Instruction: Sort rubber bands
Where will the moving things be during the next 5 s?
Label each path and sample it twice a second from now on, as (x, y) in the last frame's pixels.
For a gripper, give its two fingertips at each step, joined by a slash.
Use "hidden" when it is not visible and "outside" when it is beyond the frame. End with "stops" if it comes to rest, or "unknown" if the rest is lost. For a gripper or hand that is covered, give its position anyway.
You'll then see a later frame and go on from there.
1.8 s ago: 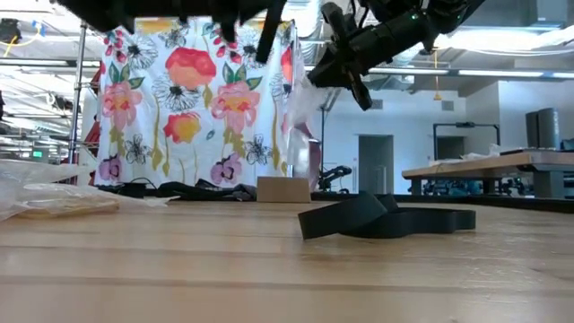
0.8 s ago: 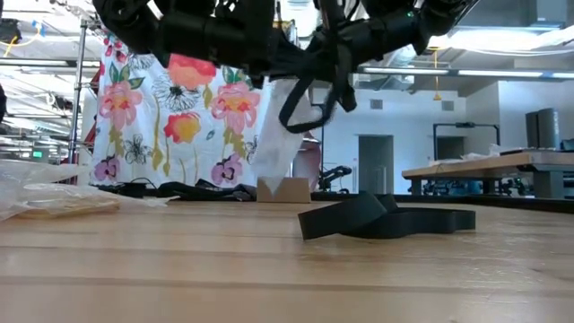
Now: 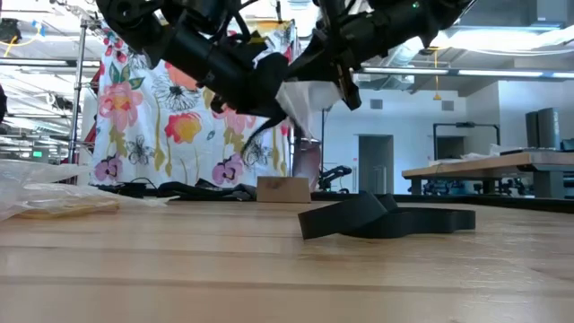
black rubber band: (273, 133) (289, 127) (286, 108) (284, 88) (278, 91) (282, 100) (292, 96) (300, 84) (299, 81) (288, 101) (282, 103)
clear plastic bag: (305, 109) (299, 109) (289, 113) (280, 116) (282, 115) (303, 97) (290, 105) (276, 114) (277, 112) (280, 110) (294, 103)
robot's left gripper: (284, 116)/(284, 116) (289, 98)/(289, 98) (284, 64)/(284, 64) (307, 42)/(307, 42) (303, 60)/(303, 60) (295, 74)/(295, 74) (299, 60)/(299, 60) (307, 46)/(307, 46) (312, 25)/(312, 25) (301, 61)/(301, 61) (290, 79)/(290, 79)
robot's right gripper: (282, 78)/(282, 78) (294, 99)/(294, 99) (288, 76)/(288, 76) (282, 64)/(282, 64) (280, 56)/(280, 56) (280, 54)/(280, 54) (285, 62)/(285, 62) (284, 60)/(284, 60) (283, 58)/(283, 58) stops

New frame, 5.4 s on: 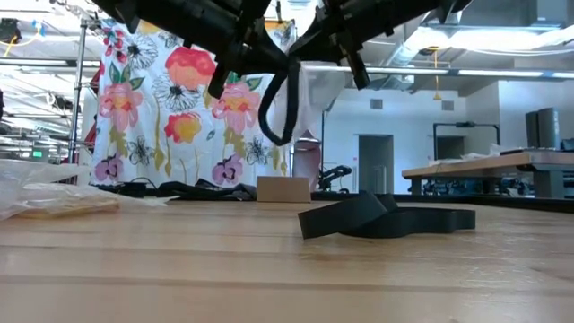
black rubber band: (279, 101) (286, 102) (288, 94) (284, 99) (278, 104) (270, 92) (255, 74) (238, 62) (245, 73) (226, 141) (179, 210)
clear plastic bag: (307, 97) (290, 103) (274, 108) (293, 98) (300, 88) (284, 91) (281, 89) (292, 68) (283, 55) (286, 55) (279, 55)
robot's left gripper: (293, 70)/(293, 70) (299, 62)/(299, 62) (297, 55)/(297, 55) (297, 64)/(297, 64) (288, 74)/(288, 74) (289, 62)/(289, 62) (255, 34)/(255, 34) (247, 38)/(247, 38) (269, 33)/(268, 30) (269, 39)/(268, 19) (265, 59)/(275, 66)
robot's right gripper: (285, 55)/(285, 55) (284, 49)/(284, 49) (284, 48)/(284, 48) (284, 47)/(284, 47) (284, 42)/(284, 42) (288, 53)/(288, 53) (295, 43)/(295, 43) (291, 5)/(291, 5) stops

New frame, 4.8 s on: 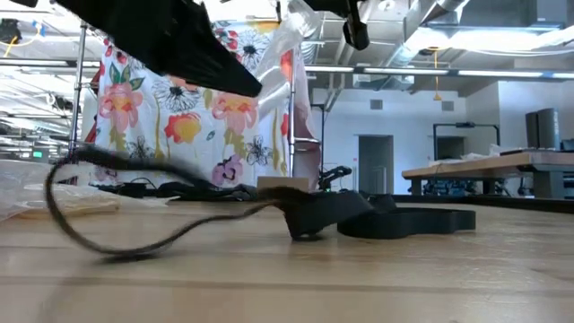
black rubber band: (170, 205) (191, 219) (196, 222) stops
clear plastic bag: (282, 56) (275, 54) (272, 60) (270, 53) (268, 56) (265, 56) (263, 56) (256, 49) (248, 38) (237, 26) (227, 16)
robot's left gripper: (256, 92)/(259, 90) (269, 41)/(285, 63) (300, 18)/(315, 44) (266, 15)/(279, 27) (264, 36)/(278, 47) (265, 35)/(279, 45) (268, 29)/(283, 37) (264, 23)/(280, 31) (265, 9)/(265, 10) outside outside
robot's right gripper: (290, 8)/(290, 8) (288, 7)/(288, 7) (281, 7)/(281, 7) outside outside outside outside outside outside outside outside

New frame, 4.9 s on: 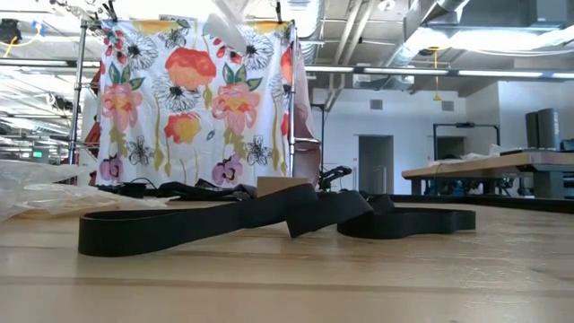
black rubber band: (196, 222) (196, 222) (196, 222) (196, 222) (196, 222) (196, 222) (196, 222) (195, 222) (198, 217) (213, 185) (223, 71)
clear plastic bag: (228, 16) (224, 15) (220, 14) (239, 13) (255, 8) (280, 17) (300, 46) (310, 72) (312, 77) (312, 75) (312, 71)
robot's left gripper: outside outside outside outside outside outside outside (236, 25)/(247, 6) (229, 213)/(234, 238) (229, 230)/(230, 232) outside
robot's right gripper: outside outside (263, 19)/(267, 17) outside outside outside outside (358, 51)/(358, 51) stops

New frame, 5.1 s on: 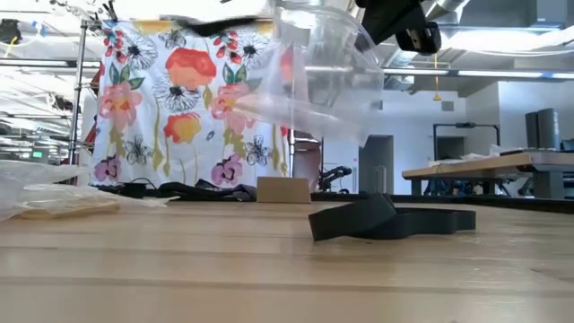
black rubber band: (224, 7) (289, 34) (324, 22) (322, 27) (308, 16) (301, 29) (287, 76) (280, 98) (276, 109) (263, 141) (231, 208)
clear plastic bag: (311, 70) (303, 70) (306, 75) (302, 76) (303, 77) (303, 83) (332, 85) (337, 98) (332, 115) (331, 128) (332, 131)
robot's left gripper: outside outside outside (346, 3)/(346, 3) outside (323, 24)/(323, 24) (317, 50)/(317, 50) (306, 75)/(306, 75) (289, 96)/(289, 96) (290, 101)/(295, 95) (291, 65)/(294, 59)
robot's right gripper: (358, 49)/(358, 49) (351, 47)/(351, 47) (347, 56)/(347, 56) (344, 57)/(344, 57) (349, 61)/(349, 61) (337, 49)/(337, 49) (333, 33)/(333, 33) (335, 45)/(335, 45) (319, 79)/(319, 79) (314, 81)/(314, 81) (332, 88)/(332, 88)

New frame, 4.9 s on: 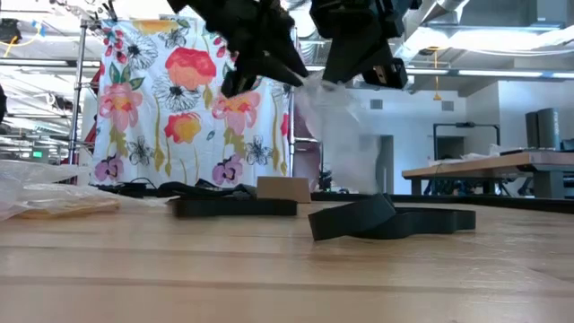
black rubber band: (233, 207) (223, 209) (223, 209) (223, 209) (228, 205) (231, 179) (276, 87) (307, 25) (313, 22) (314, 24) (307, 36)
clear plastic bag: (337, 131) (319, 131) (314, 125) (312, 124) (330, 129) (316, 122) (315, 123) (303, 121) (293, 119) (290, 117) (290, 115)
robot's left gripper: (300, 86)/(304, 79) (203, 22)/(203, 16) (165, 155)/(156, 154) (198, 196)/(207, 198) (191, 225)/(203, 230) (199, 169)/(199, 169) (255, 7)/(255, 7) outside (281, 6)/(281, 6) (280, 15)/(280, 15) (267, 32)/(267, 32)
robot's right gripper: (324, 87)/(324, 87) (341, 91)/(341, 91) (340, 81)/(340, 81) (347, 83)/(347, 83) (356, 80)/(356, 80) (357, 81)/(357, 81) (354, 80)/(354, 80) (335, 75)/(335, 75) (323, 71)/(323, 71) (323, 73)/(323, 73) (317, 74)/(317, 74)

